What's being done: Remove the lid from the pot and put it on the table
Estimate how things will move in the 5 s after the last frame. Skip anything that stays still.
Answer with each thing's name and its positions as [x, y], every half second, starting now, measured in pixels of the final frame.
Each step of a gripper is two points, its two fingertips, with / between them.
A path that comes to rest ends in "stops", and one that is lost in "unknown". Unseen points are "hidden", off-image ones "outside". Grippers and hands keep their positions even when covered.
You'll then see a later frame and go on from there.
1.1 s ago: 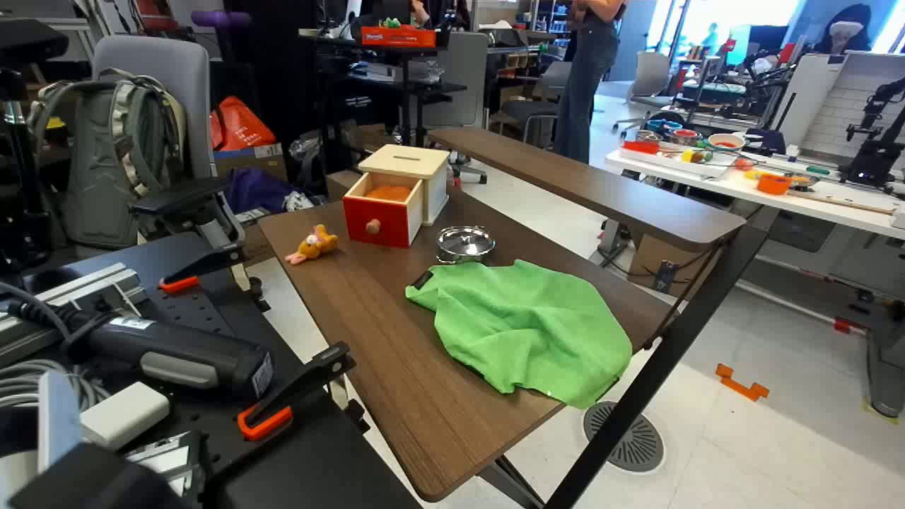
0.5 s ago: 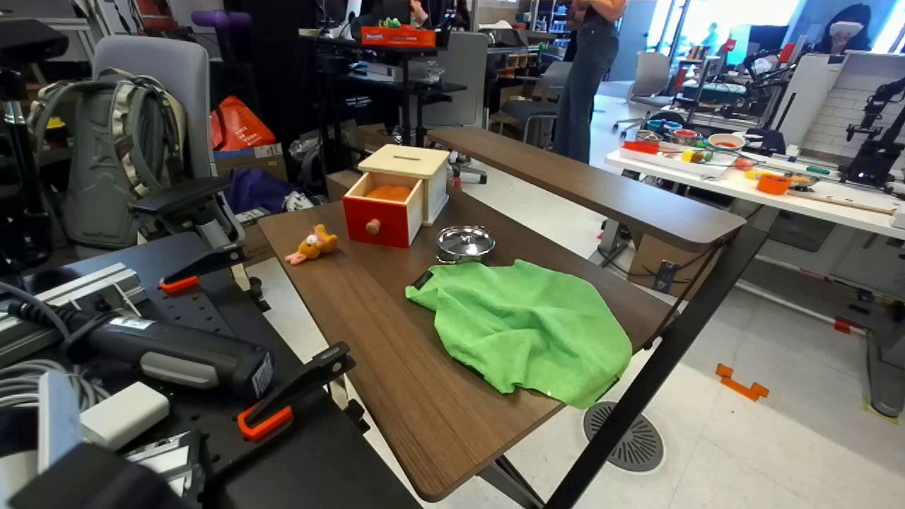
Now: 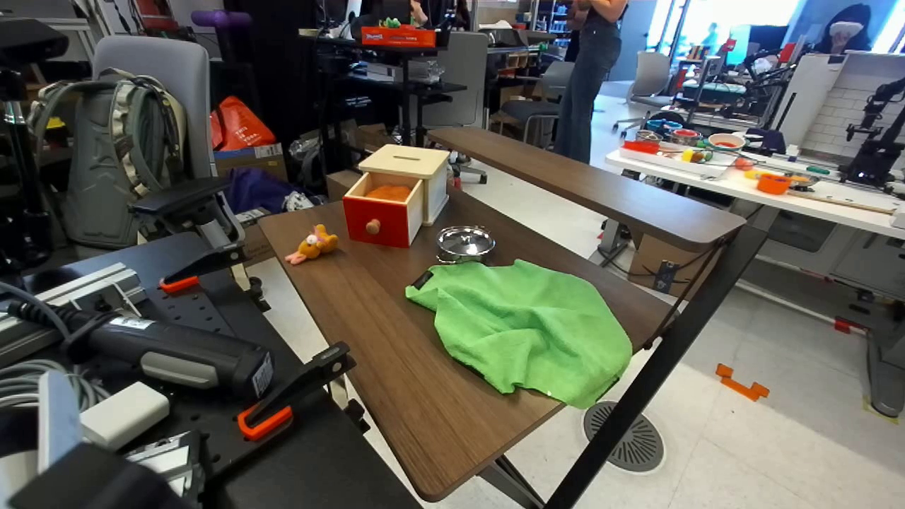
gripper: outside [427, 54]/[400, 34] [448, 160]/[427, 134] [464, 217]/[448, 190] [478, 228]/[464, 202] [480, 237]/[470, 213] [478, 243]/[472, 228] [476, 244]/[472, 235] [476, 244]/[468, 224] [475, 245]/[467, 222] [466, 252]/[461, 231]

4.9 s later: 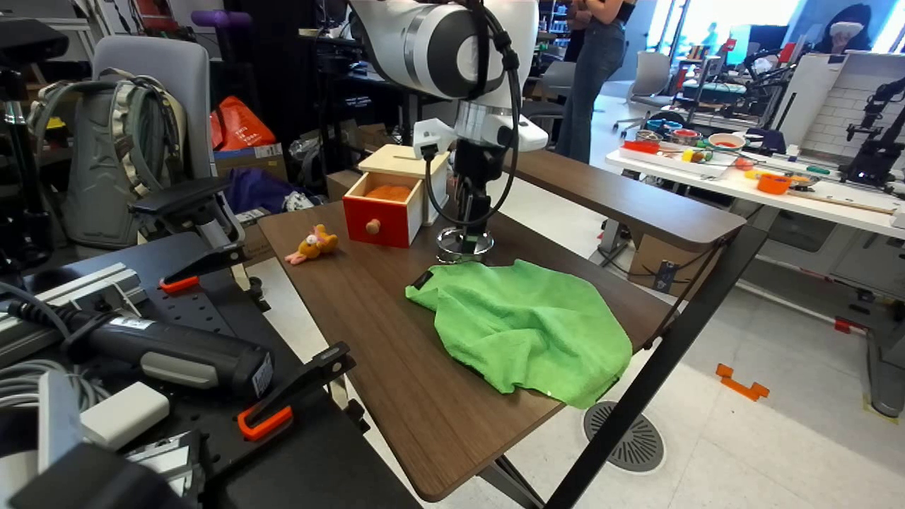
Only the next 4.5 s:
round steel pot lid: [465, 240] [466, 240] [470, 236] [463, 213] [425, 189] [360, 202] [334, 246] [337, 273] [351, 293] [365, 312]
gripper: [468, 251]/[462, 229] [466, 245]/[464, 235] [471, 236]/[470, 231] [465, 214]/[463, 210] [429, 186]/[427, 181] [362, 200]/[360, 195] [329, 246]/[328, 240] [343, 282]/[342, 275] [362, 309]/[360, 301] [371, 314]/[367, 294]

